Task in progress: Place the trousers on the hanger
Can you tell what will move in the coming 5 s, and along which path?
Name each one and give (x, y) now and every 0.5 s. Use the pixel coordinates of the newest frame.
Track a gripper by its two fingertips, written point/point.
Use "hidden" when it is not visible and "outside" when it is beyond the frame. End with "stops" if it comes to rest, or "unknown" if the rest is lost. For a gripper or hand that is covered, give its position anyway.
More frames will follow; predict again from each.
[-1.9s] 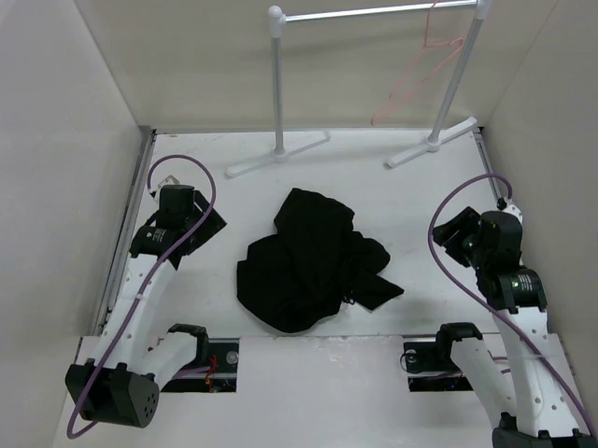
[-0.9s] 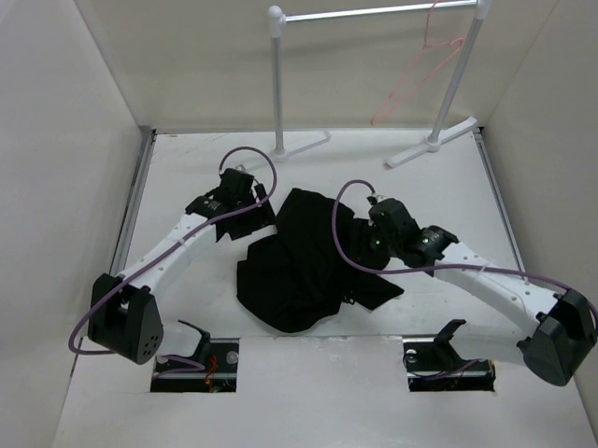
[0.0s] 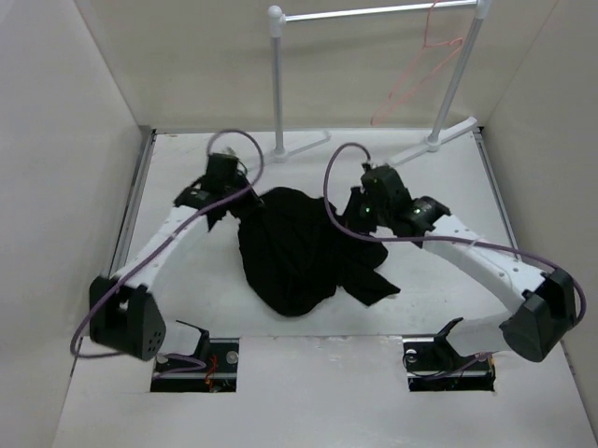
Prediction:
black trousers: (308, 248) (295, 224) (298, 247) (304, 247) (307, 247) (306, 247) (305, 245) (309, 246) (306, 243) (302, 241) (307, 229)
robot's left gripper: (263, 205)/(265, 204) (163, 112)/(166, 109) (250, 221)/(274, 210) (185, 234)/(201, 215) (164, 234)/(171, 216) (158, 223)/(158, 221) (151, 122)/(152, 120) (153, 144)/(154, 141) (145, 208)/(151, 193) (192, 254)/(202, 239) (194, 254)/(204, 238)
robot's right gripper: (336, 225)/(336, 225) (384, 137)/(384, 137) (436, 208)/(436, 208) (391, 227)/(391, 227) (354, 262)/(370, 265) (376, 255)/(393, 263) (390, 253)/(407, 263) (396, 245)/(412, 256) (422, 210)/(436, 226) (439, 208)/(448, 219) (456, 178)/(458, 184)

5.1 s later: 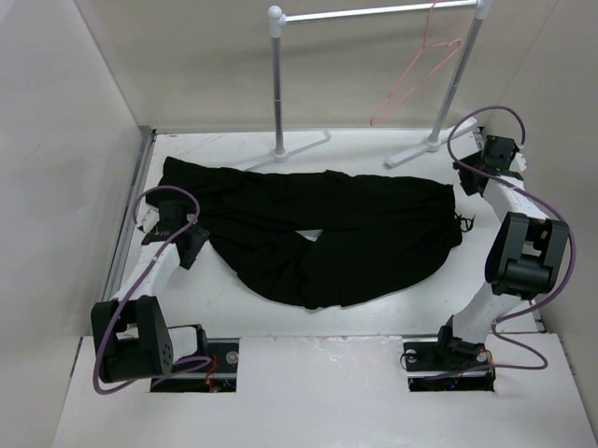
black trousers: (308, 227) (308, 227) (306, 225) (303, 232) (301, 234) (300, 234) stops
robot's left gripper: (194, 257)/(203, 240) (216, 248)/(218, 246) (182, 216)/(183, 214) (173, 297)/(175, 293) (151, 278)/(162, 255) (163, 271)/(164, 268) (144, 222)/(147, 215) (145, 266)/(150, 252) (153, 308)/(154, 292) (150, 291)/(149, 287) (164, 274)/(164, 272)
robot's right gripper: (456, 168)/(462, 182) (433, 185)/(442, 200) (400, 224)/(411, 237) (407, 223)/(417, 238) (404, 231)/(405, 232) (393, 228)/(402, 236) (408, 227)/(420, 240) (397, 248)/(397, 248) (390, 254)/(403, 264) (403, 254)/(414, 266) (436, 268)/(444, 281)

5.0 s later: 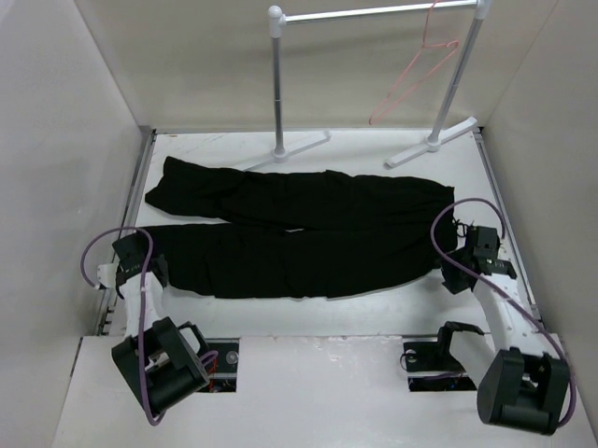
black trousers: (295, 233) (295, 233) (295, 233) (297, 230) (303, 214) (298, 207) (302, 194) (305, 189) (305, 189) (305, 189) (299, 198)
robot's left gripper: (164, 273)/(164, 271) (161, 269)/(161, 267) (160, 269)/(160, 267) (159, 262)/(159, 260) (123, 233)/(124, 231) (137, 179)/(138, 178) (157, 149)/(163, 138) (164, 220)/(170, 201) (178, 224)/(180, 205) (178, 205)/(178, 202) (162, 213)/(162, 211)
robot's right gripper: (436, 268)/(444, 281) (434, 258)/(435, 259) (433, 253)/(439, 263) (432, 256)/(432, 256) (447, 254)/(447, 254) (448, 215)/(448, 215) (433, 151)/(440, 160) (431, 189)/(431, 189) (440, 200)/(446, 214) (439, 204)/(440, 207) (443, 219)/(443, 219)

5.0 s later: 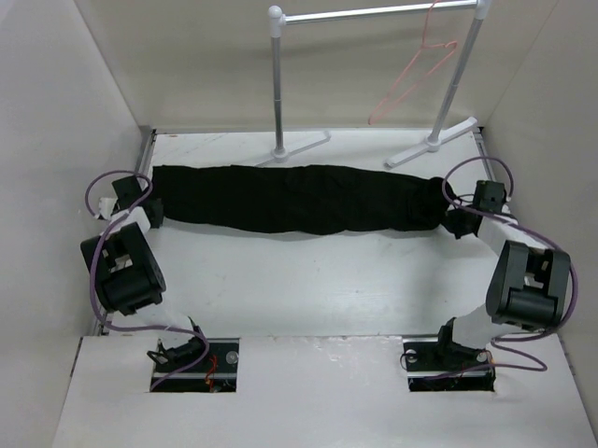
black trousers: (299, 199) (308, 232) (303, 238) (303, 239) (303, 239) (303, 239) (303, 239) (301, 238) (308, 237) (370, 234) (394, 234)
robot's left gripper: (161, 215)/(161, 213) (157, 240)/(157, 239) (151, 257)/(159, 236) (231, 223)/(243, 212) (212, 242)/(220, 229) (208, 242)/(216, 228) (218, 239)/(228, 223) (233, 241)/(244, 225) (232, 239)/(243, 224) (266, 234)/(281, 222) (221, 221)/(234, 205)
robot's right gripper: (444, 222)/(444, 222) (469, 252)/(469, 252) (474, 221)/(479, 241) (436, 212)/(450, 226) (459, 228)/(459, 228) (463, 228)/(464, 229) (476, 212)/(488, 232) (449, 242)/(458, 263) (456, 242)/(456, 243) (535, 176)/(535, 177) (418, 140)/(419, 141)

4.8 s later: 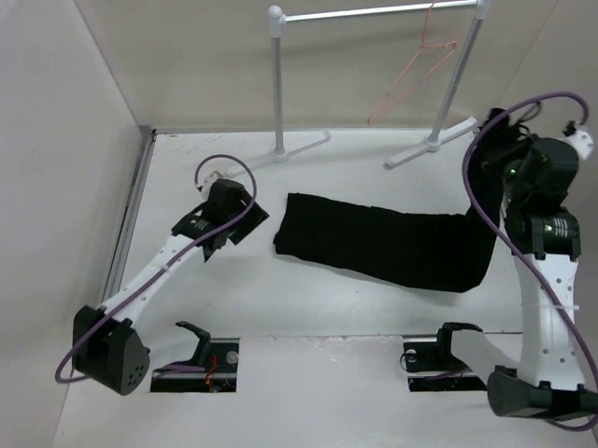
black trousers: (409, 233) (367, 236) (340, 237) (340, 240) (340, 245) (339, 247) (335, 247) (333, 247) (333, 247) (311, 249) (303, 249)
robot's left gripper: (251, 228)/(266, 215) (208, 235)/(220, 219) (226, 229)/(240, 214) (285, 227)/(300, 218) (276, 251)/(291, 242) (296, 240)/(312, 232) (265, 270)/(280, 262) (240, 259)/(255, 248) (293, 239)/(307, 232) (247, 242)/(260, 233) (233, 224)/(247, 214)
robot's right gripper: (490, 149)/(491, 150) (305, 176)/(309, 177) (319, 215)/(329, 216) (394, 255)/(395, 255) (408, 270)/(413, 275) (392, 216)/(393, 217) (388, 212)/(388, 213) (384, 192)/(393, 203) (400, 248)/(400, 248) (383, 261)/(384, 262) (377, 255)/(379, 257)

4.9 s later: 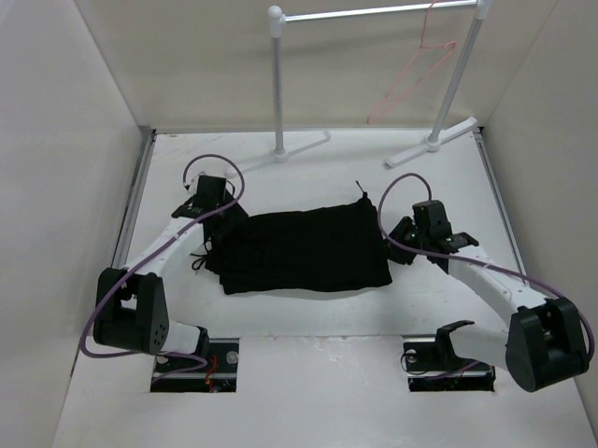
pink wire hanger: (419, 70) (419, 70) (419, 70) (416, 63) (416, 63) (413, 102) (398, 176) (395, 192) (392, 208) (387, 226) (386, 238)
robot's left gripper: (231, 228)/(244, 217) (257, 212)/(270, 205) (280, 216)/(285, 214) (280, 218)/(288, 215) (280, 217)/(291, 212) (302, 167)/(320, 160) (367, 171)/(386, 170) (385, 187)/(399, 188) (397, 191)/(399, 191) (383, 208)/(386, 208) (373, 223)/(375, 222)
robot's right gripper: (375, 249)/(379, 253) (377, 232)/(388, 240) (401, 94)/(409, 100) (387, 86)/(390, 88) (387, 77)/(387, 77) (388, 123)/(388, 123) (383, 204)/(383, 204) (381, 226)/(381, 226) (381, 227)/(381, 227) (401, 236)/(401, 236) (386, 226)/(392, 232)

